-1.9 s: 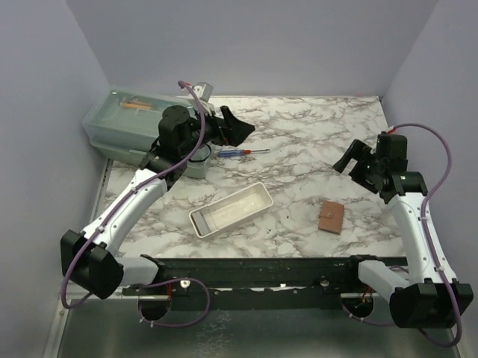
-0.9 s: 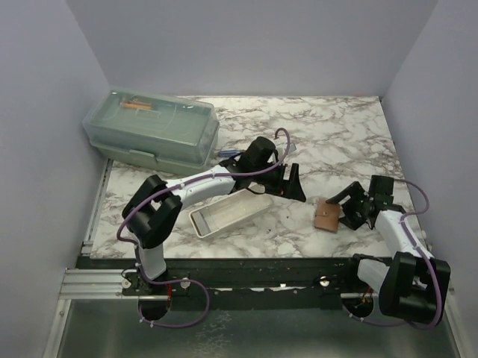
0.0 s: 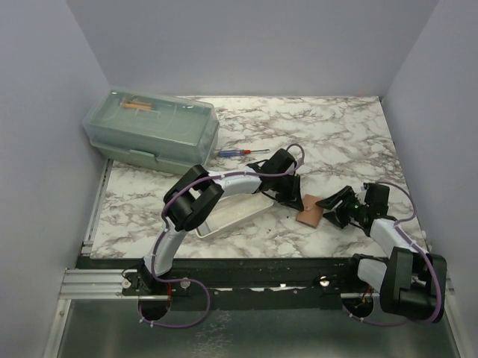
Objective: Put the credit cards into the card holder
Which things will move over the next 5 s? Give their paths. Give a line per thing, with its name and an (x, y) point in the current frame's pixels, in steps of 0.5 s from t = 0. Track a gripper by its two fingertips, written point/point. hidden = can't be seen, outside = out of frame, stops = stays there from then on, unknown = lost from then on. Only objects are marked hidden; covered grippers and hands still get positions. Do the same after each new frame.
robot's left gripper: (302, 209)/(303, 209) (301, 209)/(301, 209) (295, 207)/(307, 208) (304, 200)/(313, 202) (303, 203)/(311, 205) (306, 202)/(306, 202) (293, 198)/(293, 198) (301, 192)/(301, 192) (304, 190)/(304, 190) (303, 186)/(303, 186) (304, 184)/(304, 184)
robot's right gripper: (318, 203)/(324, 214) (315, 208)/(317, 212) (316, 207)/(316, 208) (316, 208)/(316, 209) (317, 208)/(317, 209) (316, 208)/(317, 209) (316, 200)/(322, 208) (314, 195)/(330, 207) (313, 194)/(327, 204) (314, 196)/(332, 209) (312, 194)/(331, 207)

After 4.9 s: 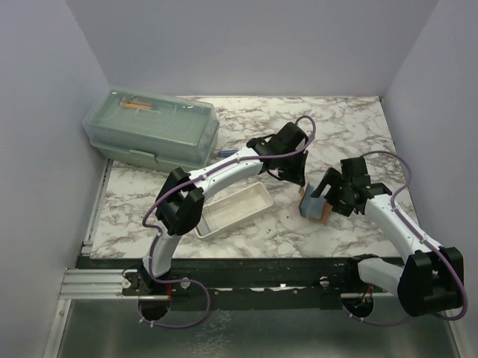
brown card holder with blue sleeves: (315, 204) (314, 204) (314, 204) (314, 204) (311, 204) (307, 203) (305, 203) (308, 204) (302, 207) (300, 205) (300, 203)
robot's left gripper: (304, 184)/(304, 184) (304, 184)/(304, 184) (303, 185)/(303, 185) (304, 185)/(304, 185) (300, 183)/(300, 183) (291, 181)/(306, 185) (293, 177)/(311, 185) (296, 175)/(312, 182) (291, 201)/(297, 203) (296, 204)/(296, 204) (291, 203)/(291, 203)
robot's right gripper: (314, 195)/(332, 208) (309, 195)/(325, 206) (307, 196)/(323, 207) (306, 196)/(320, 205) (311, 198)/(318, 203) (312, 204)/(316, 207) (304, 201)/(317, 209) (309, 195)/(320, 202) (295, 192)/(297, 194) (296, 189)/(302, 195) (304, 197)/(312, 204)

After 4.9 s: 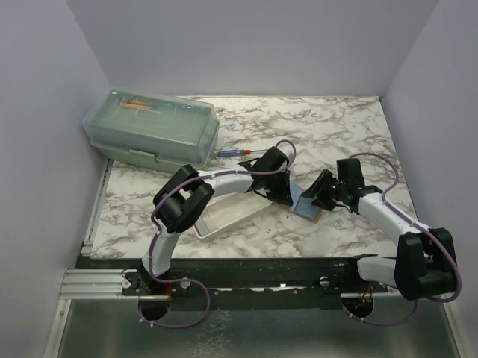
robot's left gripper: (291, 203)/(291, 203) (291, 203)/(291, 203) (291, 203)/(291, 203) (291, 202)/(292, 202) (295, 189)/(298, 189) (294, 190)/(298, 191) (295, 196)/(297, 196) (295, 197)/(298, 197) (295, 197)/(298, 197) (292, 194)/(298, 196) (286, 186)/(298, 192)
robot's right gripper: (303, 194)/(312, 202) (305, 198)/(314, 205) (304, 198)/(312, 205) (293, 192)/(300, 200) (284, 186)/(289, 194) (279, 170)/(286, 179) (300, 181)/(312, 189) (301, 198)/(312, 205) (287, 188)/(295, 196) (277, 177)/(283, 187) (268, 157)/(273, 167)

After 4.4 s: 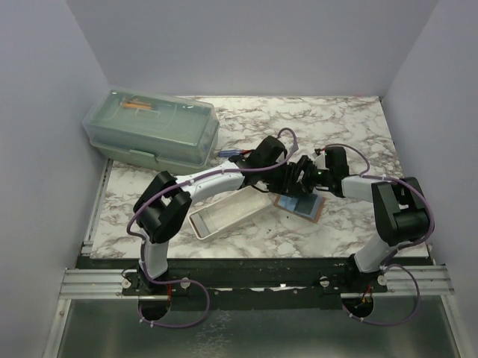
brown card holder with blue sleeves: (300, 204) (300, 204) (301, 204) (301, 204) (300, 204) (301, 200) (304, 192) (305, 190) (304, 188) hidden (304, 186)
robot's left gripper: (293, 195)/(298, 196) (287, 188)/(297, 193) (291, 202)/(306, 214) (288, 200)/(304, 212) (286, 199)/(303, 211) (286, 199)/(302, 211) (286, 199)/(302, 211) (285, 197)/(302, 209) (218, 185)/(237, 185) (185, 166)/(209, 165) (181, 169)/(206, 169)
robot's right gripper: (278, 179)/(285, 189) (269, 163)/(274, 173) (292, 158)/(304, 167) (301, 199)/(318, 208) (300, 205)/(315, 213) (304, 198)/(318, 207) (309, 188)/(325, 196) (316, 187)/(327, 192) (277, 183)/(295, 185) (208, 200)/(225, 201) (194, 218)/(210, 219)

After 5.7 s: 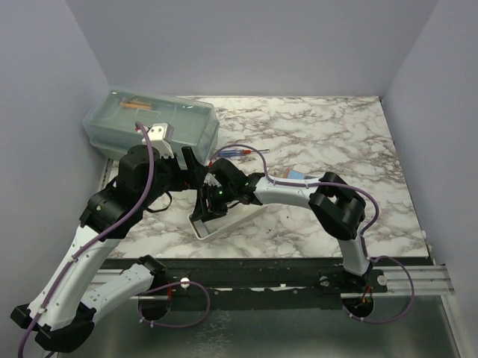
white rectangular tray: (230, 212) (228, 213) (226, 213) (222, 214) stops
black credit card: (202, 224) (200, 225) (199, 226) (197, 225) (202, 219) (224, 206) (282, 181) (281, 178) (281, 178) (283, 178) (286, 176)
robot's left gripper: (181, 169)/(206, 169) (182, 169)/(207, 169) (182, 169)/(208, 170) (182, 170)/(208, 170) (186, 170)/(211, 171) (196, 168)/(221, 168) (234, 174)/(252, 169) (265, 178)/(274, 171) (273, 176)/(277, 171) (279, 177)/(280, 175) (281, 176)/(282, 175)
robot's right gripper: (192, 221)/(201, 221) (191, 222)/(205, 222) (192, 227)/(201, 227) (196, 226)/(198, 226) (202, 221)/(202, 221) (221, 201)/(221, 201) (292, 180)/(292, 180) (286, 179)/(286, 179) (287, 177)/(287, 177) (289, 178)/(289, 178) (292, 175)/(292, 175)

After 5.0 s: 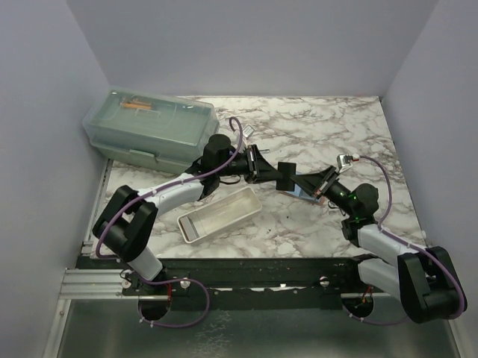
black credit card: (286, 176) (288, 175) (288, 182) (297, 185) stops
robot's left gripper: (281, 176)/(282, 175) (285, 173)/(285, 173) (286, 179)/(286, 179) (297, 182)/(297, 182) stops
robot's right gripper: (292, 175)/(292, 175) (293, 176)/(293, 178) (307, 175)/(318, 183) (314, 187)/(329, 195) (317, 186)/(324, 190) stops

